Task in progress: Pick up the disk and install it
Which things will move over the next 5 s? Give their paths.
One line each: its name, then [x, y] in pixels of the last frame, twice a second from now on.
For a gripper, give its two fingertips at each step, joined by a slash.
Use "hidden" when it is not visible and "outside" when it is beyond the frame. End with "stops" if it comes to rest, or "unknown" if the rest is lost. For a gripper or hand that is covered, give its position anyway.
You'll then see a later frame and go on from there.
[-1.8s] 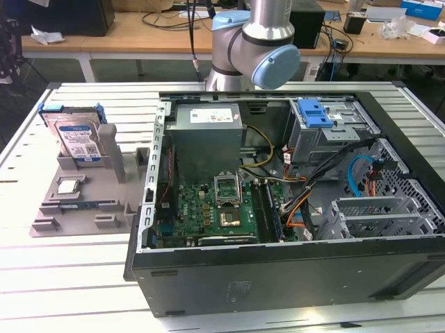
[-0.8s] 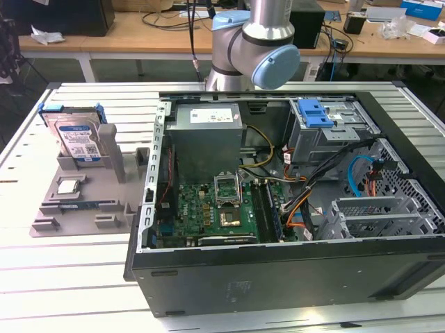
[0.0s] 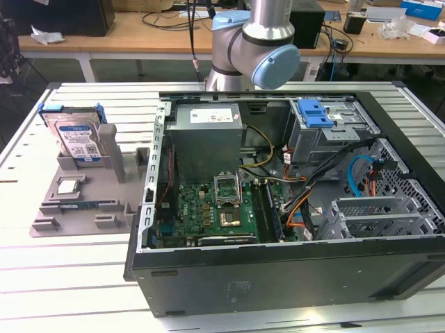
gripper: [19, 94]/[19, 95] [20, 93]/[18, 96] [23, 87]/[14, 101] [27, 86]/[18, 99] [37, 86]/[28, 100] [38, 87]/[30, 100] [40, 88]/[31, 101] [43, 90]/[35, 103] [47, 92]/[40, 105] [53, 95]/[46, 108] [58, 99]/[52, 111]

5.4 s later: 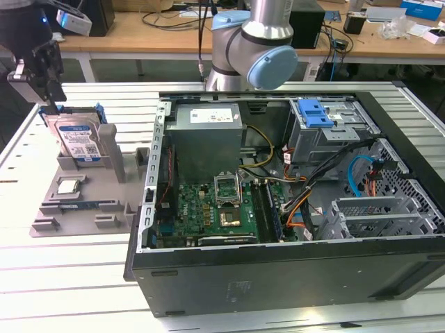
gripper: [61, 102]/[54, 114] [62, 106]/[56, 119] [65, 113]/[60, 125] [68, 118]/[63, 131] stops

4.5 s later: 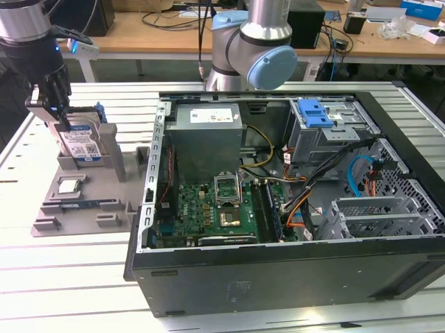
hard disk in blue caddy: [79, 135] [77, 132] [76, 129] [74, 126] [74, 123] [72, 120] [71, 116] [69, 111] [68, 107] [67, 103] [65, 98]
gripper: [68, 122]/[65, 131] [68, 120]/[64, 129] [66, 116]/[62, 125] [64, 112]/[60, 121] [63, 109]/[59, 118] [61, 105]/[57, 113] [59, 99]/[54, 107] [56, 94]/[52, 102] [55, 89]/[50, 98] [53, 85]/[48, 93] [51, 81]/[46, 89]

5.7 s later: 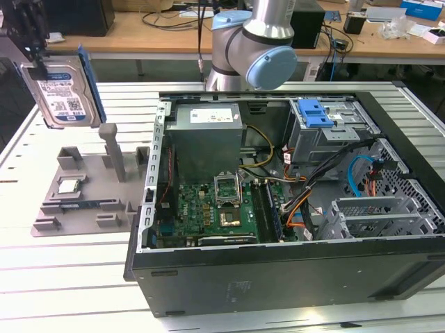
hard disk in blue caddy: [62, 90] [59, 82] [56, 74] [53, 66] [51, 58] [48, 50] [44, 42] [41, 35] [39, 27] [36, 20] [34, 15]
gripper: [47, 71]/[42, 80] [45, 66]/[39, 74] [41, 57]/[35, 65] [36, 46]/[30, 54] [32, 37]/[25, 45] [28, 28]/[21, 36] [22, 17]/[16, 24] [17, 4]/[9, 11] outside outside outside

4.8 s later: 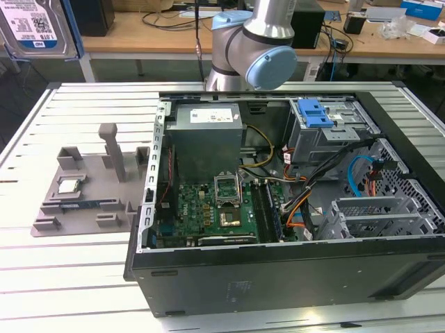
hard disk in blue caddy: [35, 16] [34, 13] [32, 9] [31, 6] [30, 3] hidden hidden hidden hidden hidden hidden

